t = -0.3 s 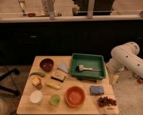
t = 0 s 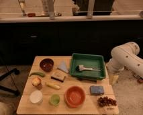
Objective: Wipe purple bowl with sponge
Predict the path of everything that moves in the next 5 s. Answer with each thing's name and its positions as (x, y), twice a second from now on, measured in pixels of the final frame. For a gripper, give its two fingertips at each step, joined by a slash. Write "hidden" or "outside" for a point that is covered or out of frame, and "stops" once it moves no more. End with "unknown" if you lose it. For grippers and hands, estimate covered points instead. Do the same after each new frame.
robot's right gripper: (111, 83)/(107, 66) (111, 83)/(107, 66) (111, 83)/(107, 66) (111, 84)/(107, 68) (112, 88)/(107, 71) (109, 93)/(105, 77) (106, 96)/(102, 80) (104, 97)/(100, 81) (103, 99)/(99, 83) (103, 99)/(99, 84) (101, 99)/(98, 83)

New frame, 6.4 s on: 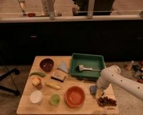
blue sponge: (97, 90) (97, 90) (97, 90) (97, 90) (97, 90) (97, 89) (97, 89) (96, 88) (93, 87) (91, 85) (88, 84)
robot's right gripper: (96, 97)/(96, 83) (96, 96)/(96, 83) (96, 97)/(96, 83) (97, 97)/(96, 83) (97, 97)/(96, 83) (97, 97)/(95, 83) (96, 94)/(95, 86) (96, 90)/(96, 89) (96, 91)/(96, 90) (97, 91)/(97, 90) (99, 89)/(99, 88)

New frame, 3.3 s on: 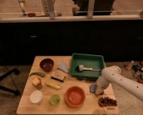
blue sponge: (97, 89) (94, 87) (92, 86) (89, 84) (86, 83) (84, 81) (81, 80) (79, 78) (76, 77) (73, 75) (71, 73)
robot's right gripper: (96, 91)/(95, 89) (96, 91)/(96, 90) (96, 91)/(96, 90) (98, 89)/(98, 89) (98, 87)/(98, 87) (96, 86)/(96, 85) (93, 84)/(92, 83) (86, 82)/(86, 81) (80, 80)/(80, 79) (74, 77)/(74, 76) (70, 74)/(69, 73)

